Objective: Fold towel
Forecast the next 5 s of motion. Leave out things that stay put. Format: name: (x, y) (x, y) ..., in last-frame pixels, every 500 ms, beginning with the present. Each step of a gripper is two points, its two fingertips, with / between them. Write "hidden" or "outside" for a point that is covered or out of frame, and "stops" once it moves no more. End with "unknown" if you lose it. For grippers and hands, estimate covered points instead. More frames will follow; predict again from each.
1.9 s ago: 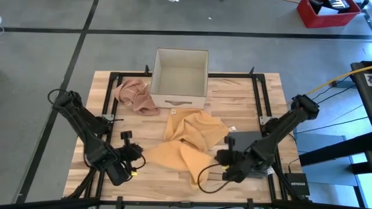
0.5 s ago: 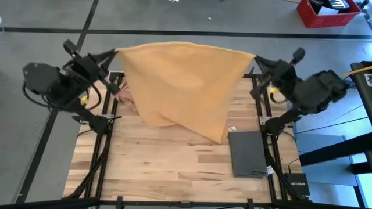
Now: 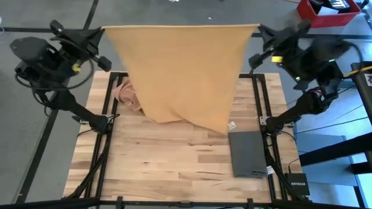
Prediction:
orange towel: (181, 73) (179, 89) (184, 118) (182, 142) (171, 131) (165, 109) (163, 106) (169, 108) (180, 118) (177, 151) (177, 165)
robot's left gripper: (104, 29)/(104, 29) (103, 53)/(103, 53) (93, 86)/(93, 86) (66, 129)/(66, 129) (74, 97)/(74, 97) (82, 72)/(82, 72) (97, 70)/(97, 70) (93, 72)/(93, 72) (96, 80)/(96, 80) (73, 149)/(73, 149) (46, 148)/(46, 148)
robot's right gripper: (260, 26)/(260, 26) (257, 58)/(257, 58) (269, 92)/(269, 92) (300, 100)/(300, 100) (269, 77)/(269, 77) (247, 53)/(247, 53) (229, 70)/(229, 70) (238, 79)/(238, 79) (261, 94)/(261, 94) (280, 148)/(280, 148) (307, 142)/(307, 142)

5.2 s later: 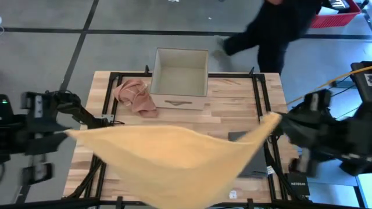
orange towel: (174, 161) (175, 146) (174, 137) (174, 143) (174, 147) (173, 140) (175, 149) (175, 152) (175, 155) stops
robot's left gripper: (74, 130)/(74, 130) (95, 117)/(95, 117) (101, 100)/(101, 100) (116, 115)/(116, 115) (124, 116)/(124, 116) (126, 101)/(126, 101) (133, 123)/(133, 123) (132, 155)/(132, 155) (128, 178)/(128, 178) (131, 181)/(131, 181) (133, 159)/(133, 159)
robot's right gripper: (277, 116)/(277, 116) (245, 97)/(245, 97) (234, 83)/(234, 83) (225, 98)/(225, 98) (208, 103)/(208, 103) (202, 71)/(202, 71) (206, 103)/(206, 103) (214, 138)/(214, 138) (221, 162)/(221, 162) (225, 164)/(225, 164) (216, 142)/(216, 142)

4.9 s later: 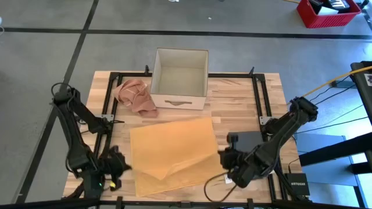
robot's left gripper: (132, 168)/(132, 168) (132, 130)/(132, 130) (131, 123)/(131, 123) (133, 147)/(133, 147) (131, 160)/(131, 160) (132, 173)/(132, 173) (132, 173)/(132, 173) (131, 174)/(131, 174) (128, 181)/(128, 181) (130, 183)/(130, 183) (131, 185)/(131, 186)
robot's right gripper: (218, 151)/(218, 151) (215, 104)/(215, 104) (213, 103)/(213, 103) (216, 128)/(216, 128) (223, 143)/(223, 143) (228, 161)/(228, 161) (229, 164)/(229, 164) (230, 166)/(230, 166) (231, 174)/(231, 174) stops

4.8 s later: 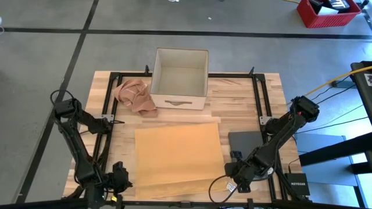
robot's left gripper: (131, 186)/(131, 186) (130, 184)/(130, 190) (146, 164)/(146, 171) (151, 149)/(153, 154) (141, 153)/(143, 158) (147, 161)/(148, 167) (159, 155)/(160, 164) (156, 150)/(155, 161) (142, 157)/(142, 167) (140, 160)/(140, 170) (138, 157)/(137, 168)
robot's right gripper: (231, 177)/(231, 177) (233, 178)/(232, 172) (211, 174)/(210, 166) (200, 163)/(199, 156) (203, 163)/(203, 156) (194, 163)/(194, 156) (179, 151)/(181, 144) (185, 148)/(186, 137) (209, 157)/(208, 146) stops

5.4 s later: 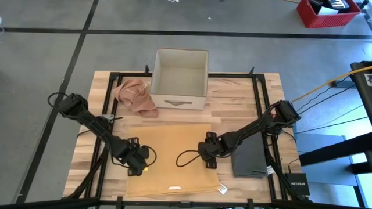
robot's left gripper: (139, 153)/(139, 164) (136, 153)/(136, 163) (136, 152)/(136, 162) (134, 151)/(135, 161) (135, 152)/(135, 162) (137, 150)/(137, 160) (136, 151)/(137, 160) (136, 151)/(136, 161) (135, 155)/(135, 159) (135, 153)/(135, 153) (134, 139)/(134, 139)
robot's right gripper: (204, 157)/(205, 148) (204, 157)/(204, 148) (204, 157)/(204, 148) (208, 157)/(208, 148) (206, 156)/(205, 146) (205, 156)/(204, 146) (208, 155)/(207, 145) (209, 156)/(208, 147) (210, 152)/(210, 149) (210, 146)/(210, 146) (213, 131)/(214, 131)

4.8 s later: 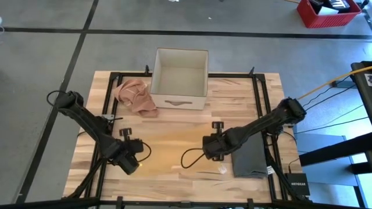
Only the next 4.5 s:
orange towel: (175, 152) (175, 164) (175, 175) (174, 170) (172, 160) (170, 158) stops
robot's left gripper: (135, 146)/(135, 146) (134, 136)/(134, 136) (131, 160)/(131, 160) (131, 161)/(131, 161) (131, 145)/(131, 145) (129, 141)/(130, 148) (131, 147)/(133, 152) (131, 145)/(132, 149) (140, 173)/(139, 178) (160, 180)/(158, 185)
robot's right gripper: (211, 140)/(211, 139) (213, 124)/(213, 123) (217, 147)/(217, 147) (216, 159)/(216, 159) (211, 145)/(212, 144) (216, 145)/(217, 136) (210, 145)/(211, 136) (213, 147)/(214, 138) (207, 176)/(206, 166) (204, 177)/(203, 167)

